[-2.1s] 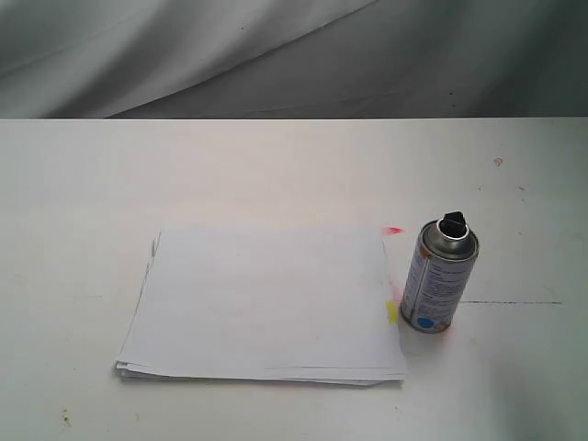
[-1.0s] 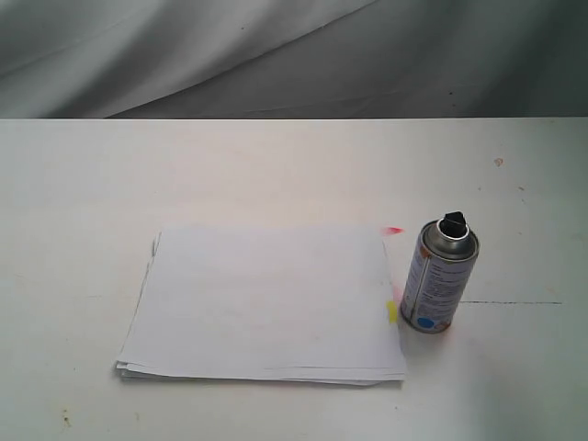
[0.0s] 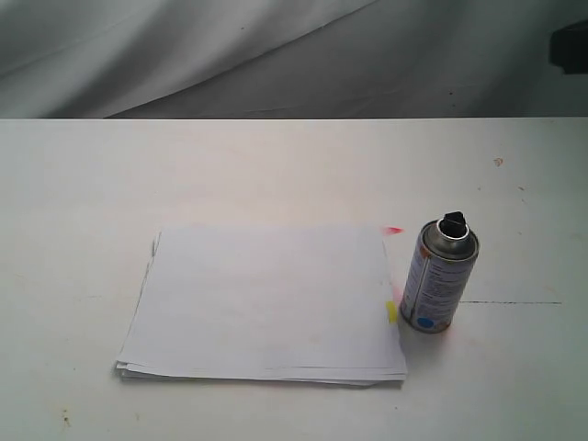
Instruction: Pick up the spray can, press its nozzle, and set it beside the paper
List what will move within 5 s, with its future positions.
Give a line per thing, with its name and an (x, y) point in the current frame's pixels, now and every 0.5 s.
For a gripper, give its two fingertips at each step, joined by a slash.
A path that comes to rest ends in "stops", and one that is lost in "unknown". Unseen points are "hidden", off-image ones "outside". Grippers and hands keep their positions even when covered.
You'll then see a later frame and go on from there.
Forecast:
robot's right gripper: outside outside outside outside (567, 366)/outside (563, 332)/outside (569, 318)/outside (543, 316)/outside (513, 305)/outside (531, 304)/outside (537, 305)/outside

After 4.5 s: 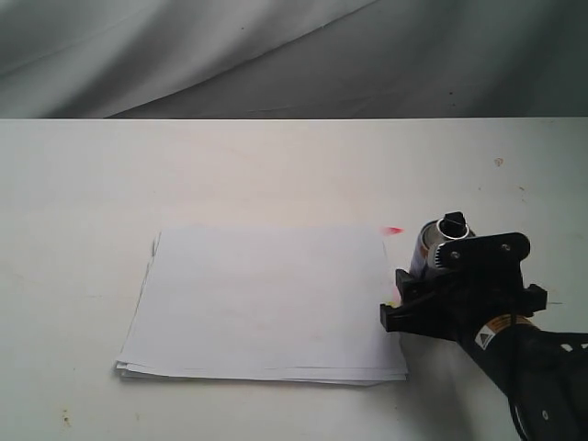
silver spray can with black nozzle: (439, 276) (439, 275) (444, 228) (450, 182) (407, 173) (338, 204) stops
robot's left gripper: outside outside outside outside outside outside outside outside outside outside (82, 63)/(82, 63)
robot's right gripper: (535, 305)/outside (536, 306)/outside (580, 294)/outside outside (549, 216)/outside (468, 240)/(508, 194) (471, 235)/(513, 189) stops

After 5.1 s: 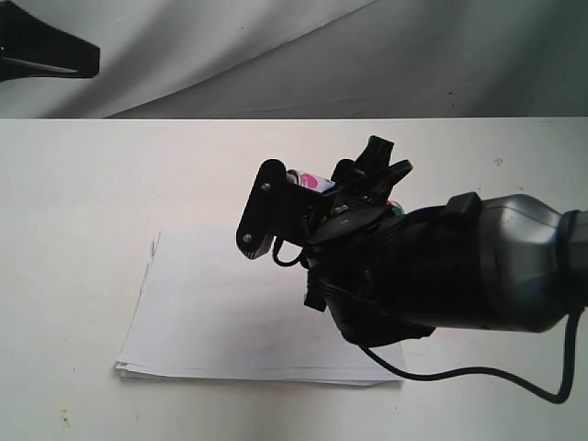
silver spray can with black nozzle: (338, 208) (338, 208) (338, 209) (338, 211) (338, 211) (338, 212) (349, 216) (345, 215) (342, 215) (324, 216) (322, 216)
robot's left gripper: (99, 62)/(99, 62) (159, 140)/(159, 140) (222, 191)/(222, 191) (243, 175)/(243, 175) (249, 202)/(249, 202) (251, 193)/(251, 193) (273, 205)/(273, 205) (272, 200)/(272, 200) (272, 200)/(272, 200) (243, 198)/(243, 198) (173, 177)/(173, 177)
robot's right gripper: (471, 234)/(513, 189) (471, 234)/(514, 189) (473, 239)/(514, 192) (474, 241)/(513, 194) (474, 241)/(513, 194) (474, 243)/(514, 196) (486, 250)/(522, 201) (480, 250)/(516, 201) (479, 250)/(515, 201) (462, 247)/(497, 198) (457, 245)/(490, 196)

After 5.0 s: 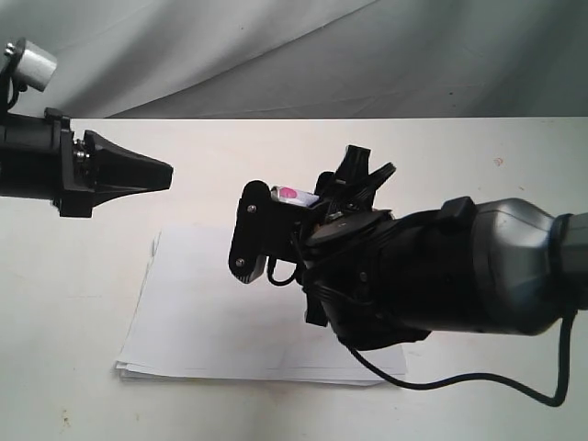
silver spray can with black nozzle: (322, 216) (334, 198) (410, 129) (460, 162) (460, 146) (503, 90) (482, 137) (462, 184) (447, 224) (455, 237) (458, 252)
robot's left gripper: (173, 177)/(173, 177) (145, 156)/(145, 156) (97, 188)/(97, 188) (97, 197)/(97, 197) stops
robot's right gripper: (457, 245)/(490, 196) (473, 235)/(518, 187) (551, 152)/outside (565, 214)/outside (570, 179)/outside outside outside (575, 221)/outside (573, 258)/outside (574, 273)/outside (573, 288)/outside

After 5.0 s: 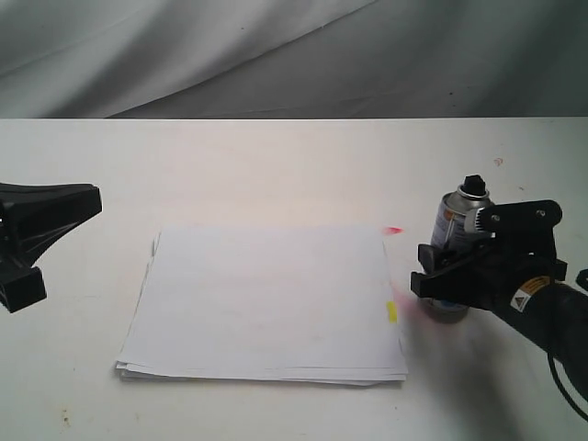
robot's left gripper: (96, 196)/(96, 196) (96, 196)/(96, 196) (96, 196)/(96, 196) (96, 196)/(96, 196) (96, 196)/(96, 196) (96, 196)/(96, 196) (96, 196)/(96, 196) (96, 196)/(96, 196) (96, 196)/(96, 196) (96, 196)/(96, 196) (45, 158)/(45, 158)
robot's right gripper: (573, 288)/outside (575, 289)/outside (566, 286)/outside outside outside stops

